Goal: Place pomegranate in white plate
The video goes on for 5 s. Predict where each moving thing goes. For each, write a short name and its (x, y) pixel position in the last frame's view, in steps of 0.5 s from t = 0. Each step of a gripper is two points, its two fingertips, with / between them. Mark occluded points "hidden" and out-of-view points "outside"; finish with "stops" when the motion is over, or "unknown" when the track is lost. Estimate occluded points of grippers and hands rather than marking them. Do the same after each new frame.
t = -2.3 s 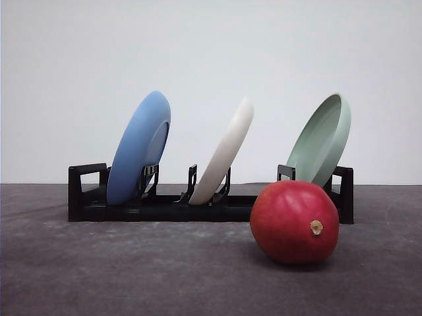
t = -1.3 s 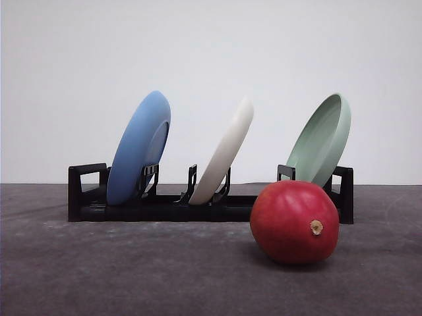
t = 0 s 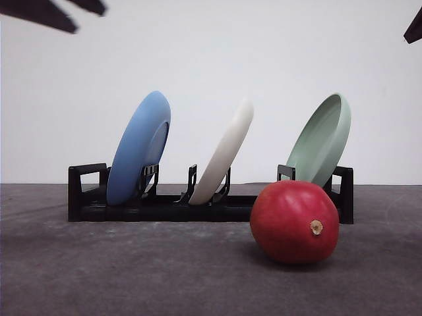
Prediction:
white plate: (222, 150) (222, 150) (222, 150) (222, 150) (221, 149) (214, 121) (207, 91) (151, 84) (115, 119) (126, 191) (126, 236)
robot's left gripper: (82, 26)/(97, 13) (185, 55)/(205, 51) (233, 111)/(257, 113) (254, 137)/(267, 139) (260, 135)/(260, 135) (256, 89)/(256, 89) (243, 38)/(244, 38) (172, 19)/(173, 18) (142, 71)/(142, 71) (148, 195)/(148, 195) (143, 230)/(137, 275)
robot's right gripper: (408, 38)/outside (408, 38)/outside (408, 38)/outside (408, 38)/outside (408, 38)/outside (409, 38)/outside (409, 38)/outside (413, 45)/outside stops

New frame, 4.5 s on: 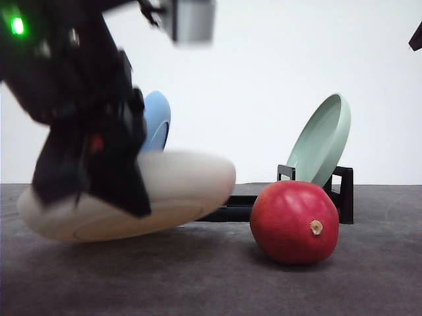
white plate: (127, 196) (126, 238) (125, 247) stops
red pomegranate: (294, 222) (294, 222) (294, 222) (294, 222) (294, 222) (294, 222) (295, 222) (258, 186) (178, 175) (134, 204) (140, 214)
robot's left gripper: (148, 195)/(148, 195) (143, 230)/(137, 275) (143, 177)/(157, 186) (38, 113)/(62, 103) outside/(12, 91) outside/(12, 91) outside/(14, 89) stops
robot's right gripper: (414, 46)/outside (414, 46)/outside (414, 46)/outside (412, 44)/outside (353, 101)/(396, 129) (273, 161)/(330, 183) (255, 223)/(312, 241) (259, 197)/(305, 212) (140, 157)/(182, 172) (96, 211)/(151, 221) (109, 165)/(165, 176)

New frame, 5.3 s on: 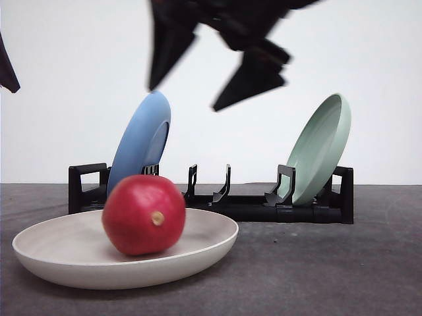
robot's left gripper: outside/(15, 88) outside/(16, 88) (0, 93)/(0, 93) outside outside outside outside stops
robot's right gripper: (203, 91)/(248, 110) (329, 119)/(377, 135) (389, 127)/(389, 127) (387, 125)/(388, 125) (387, 125)/(388, 125) (387, 125)/(388, 125) (387, 125)/(388, 125) (390, 123)/(390, 124) outside outside outside

